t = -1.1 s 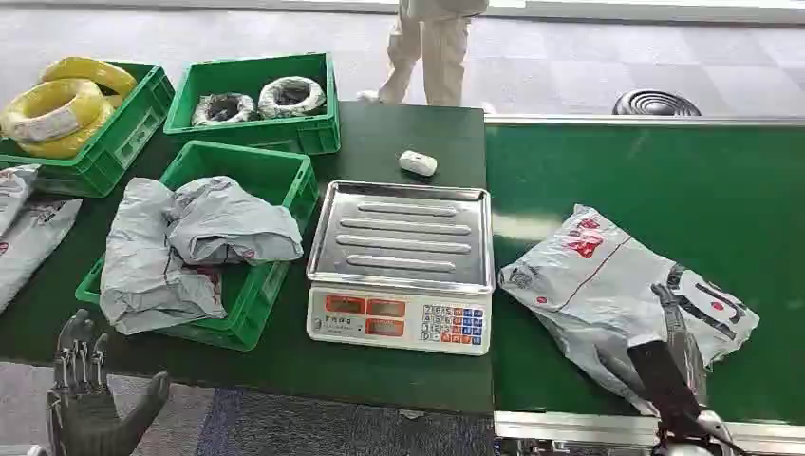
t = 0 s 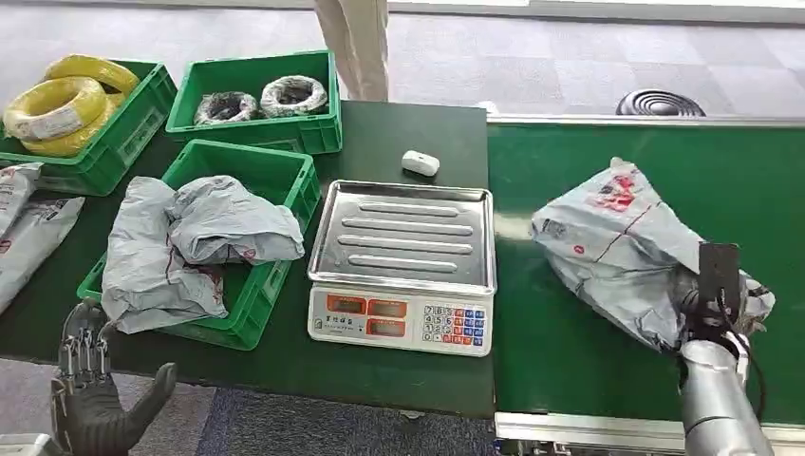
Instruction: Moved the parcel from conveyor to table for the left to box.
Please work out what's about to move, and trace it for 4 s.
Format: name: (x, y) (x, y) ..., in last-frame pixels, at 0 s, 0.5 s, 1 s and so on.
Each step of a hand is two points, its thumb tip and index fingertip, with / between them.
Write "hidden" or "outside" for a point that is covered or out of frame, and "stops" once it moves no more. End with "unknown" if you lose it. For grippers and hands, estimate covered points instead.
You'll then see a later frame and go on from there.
gray plastic parcel with red print: (645, 257) (538, 254) (431, 251) (389, 249) (389, 249) (401, 249) (368, 183) (299, 73) (207, 157)
left robot hand: (169, 367)/(112, 322) (177, 356)/(117, 308) (186, 346)/(122, 293) (235, 314)/(174, 236) (327, 279)/(292, 183) (394, 276)/(393, 216) (354, 211)/(341, 175) (265, 96)/(216, 68) (234, 149)/(198, 120)
right robot hand: (677, 280)/(706, 253) (571, 267)/(595, 222) (466, 254)/(483, 190) (457, 269)/(484, 187) (539, 316)/(596, 238) (584, 350)/(660, 288) (571, 357)/(642, 295) (552, 363)/(616, 297) (549, 348)/(615, 287)

